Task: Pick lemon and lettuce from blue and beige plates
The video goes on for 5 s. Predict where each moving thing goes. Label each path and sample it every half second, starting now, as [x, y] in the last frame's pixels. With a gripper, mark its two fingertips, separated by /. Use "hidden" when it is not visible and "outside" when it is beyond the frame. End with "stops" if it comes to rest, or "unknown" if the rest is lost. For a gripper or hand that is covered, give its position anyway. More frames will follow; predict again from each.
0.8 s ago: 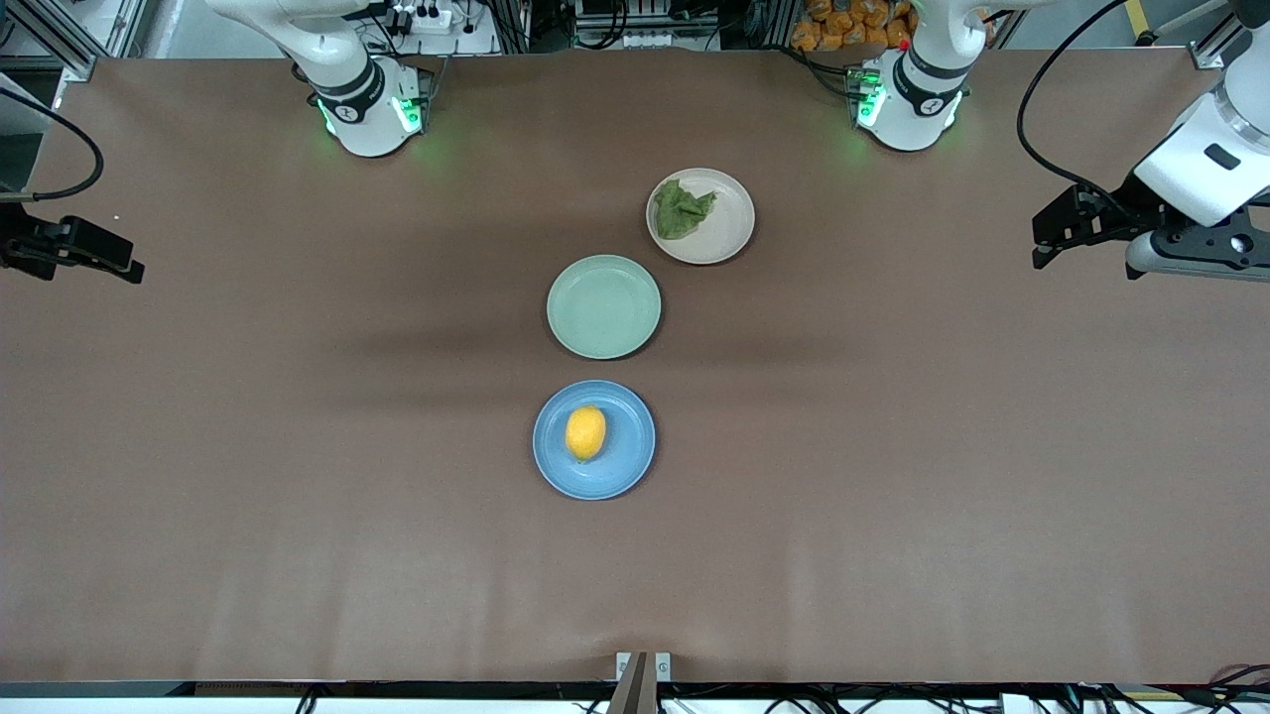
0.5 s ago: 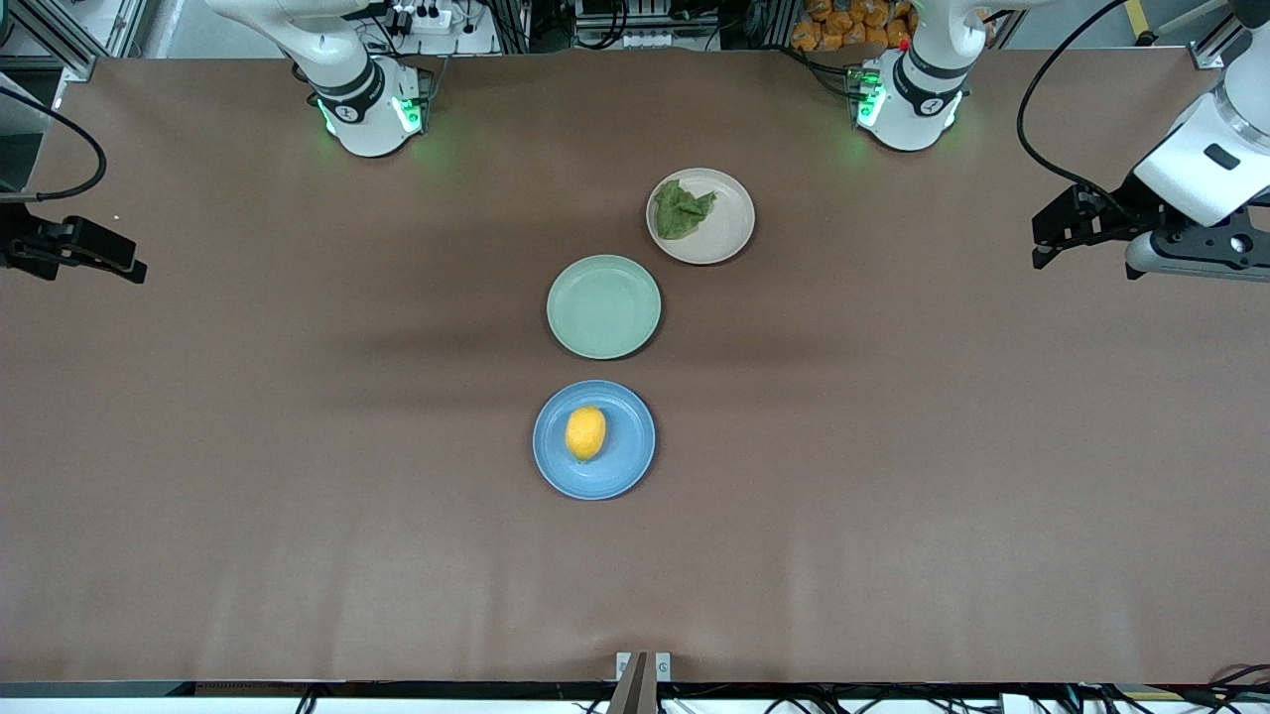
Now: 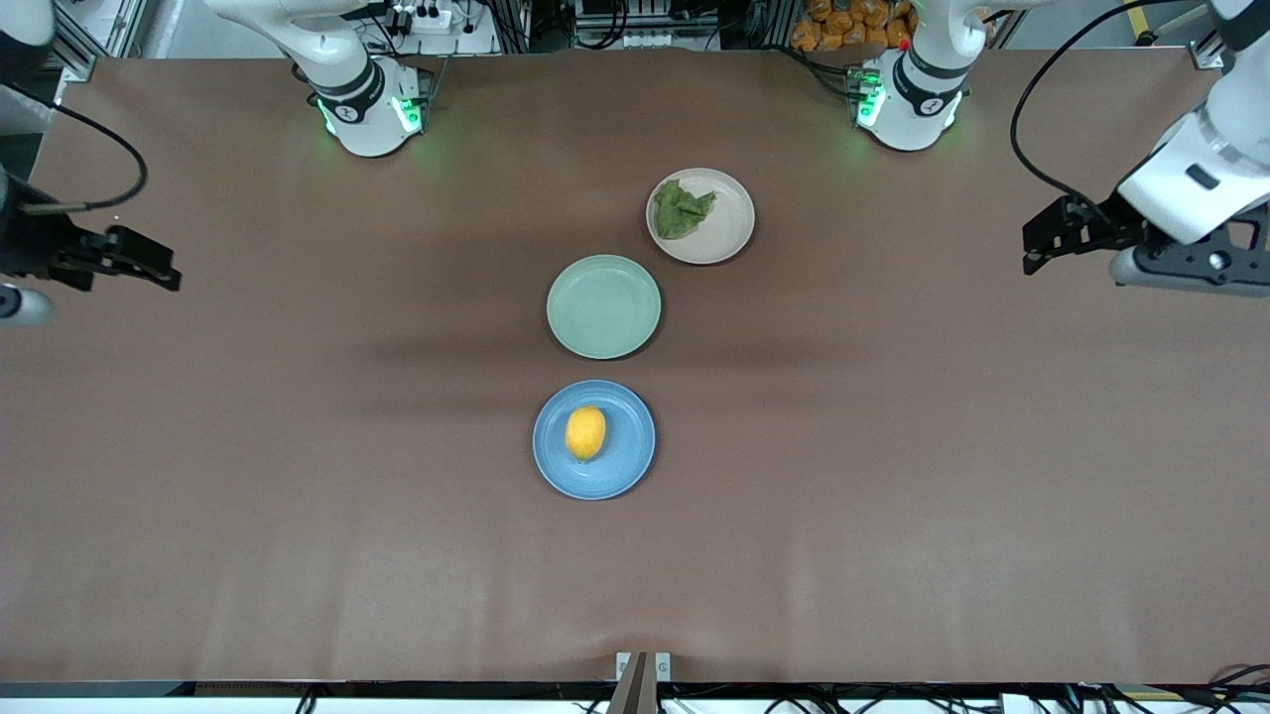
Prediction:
yellow lemon: [585, 432] [585, 432] [585, 432] [585, 432] [585, 432] [585, 432] [585, 432] [539, 425] [475, 412] [372, 386] [303, 370]
robot's left gripper: [1030, 270]/[1115, 279] [976, 281]/[1051, 289] [867, 275]/[936, 278] [798, 257]/[862, 257] [732, 239]/[788, 235] [688, 224]/[738, 218] [664, 214]/[713, 207] [657, 217]/[704, 210] [658, 217]/[704, 209] [660, 214]/[700, 207] [676, 211]/[683, 209]
robot's right gripper: [94, 283]/[175, 282] [228, 339]/[299, 342] [365, 378]/[427, 389] [483, 420]/[536, 440] [557, 425]/[604, 445] [565, 421]/[612, 439] [572, 425]/[604, 438] [558, 423]/[592, 437] [463, 404]/[502, 416] [332, 375]/[373, 378] [291, 367]/[331, 364]

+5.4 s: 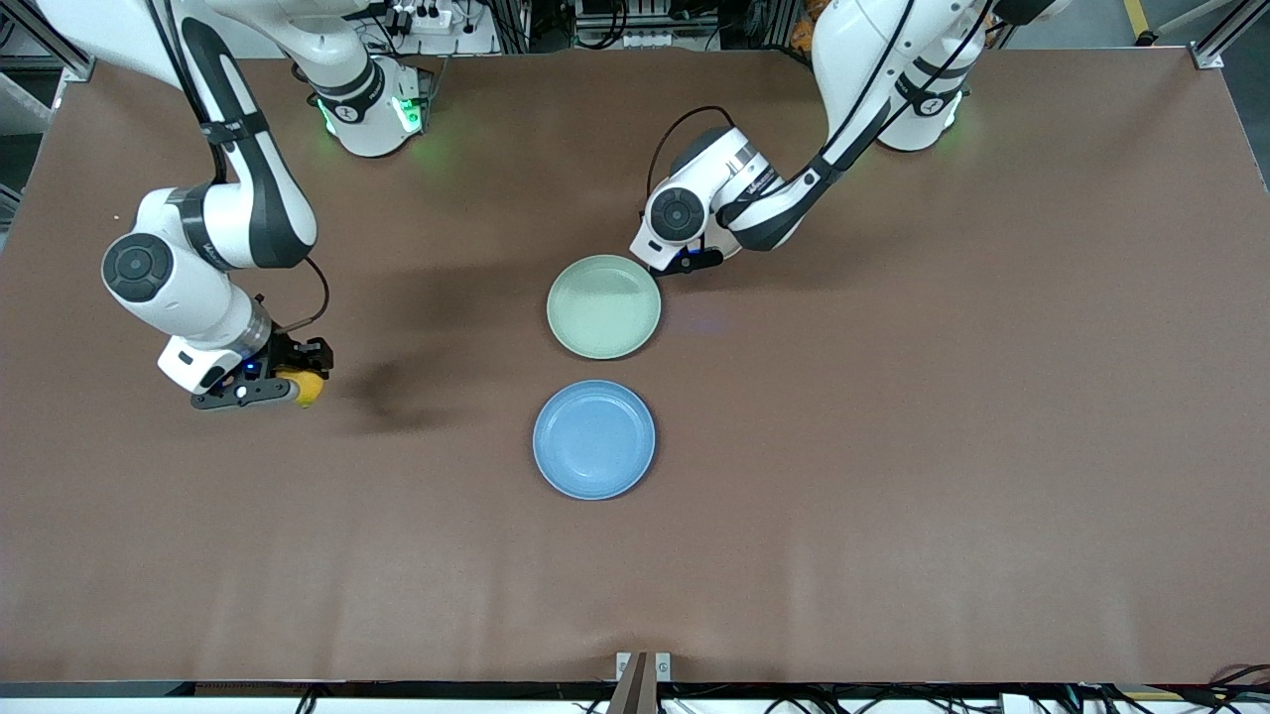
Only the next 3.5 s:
yellow lemon: [302, 379] [306, 389] [309, 399] stops
robot's left gripper: [676, 213]/[677, 213] [703, 234]/[704, 233] [770, 329]/[771, 329] [853, 407]/[854, 407] [885, 427]/[888, 424] [880, 441]/[911, 413] [909, 433]/[961, 402] [979, 365]/[1048, 350]
robot's right gripper: [284, 380]/[323, 374] [297, 401]/[333, 394] [296, 409]/[335, 403] [250, 394]/[307, 385] [224, 379]/[286, 370] [160, 351]/[231, 342] [90, 289]/[171, 280] [49, 262]/[135, 255]

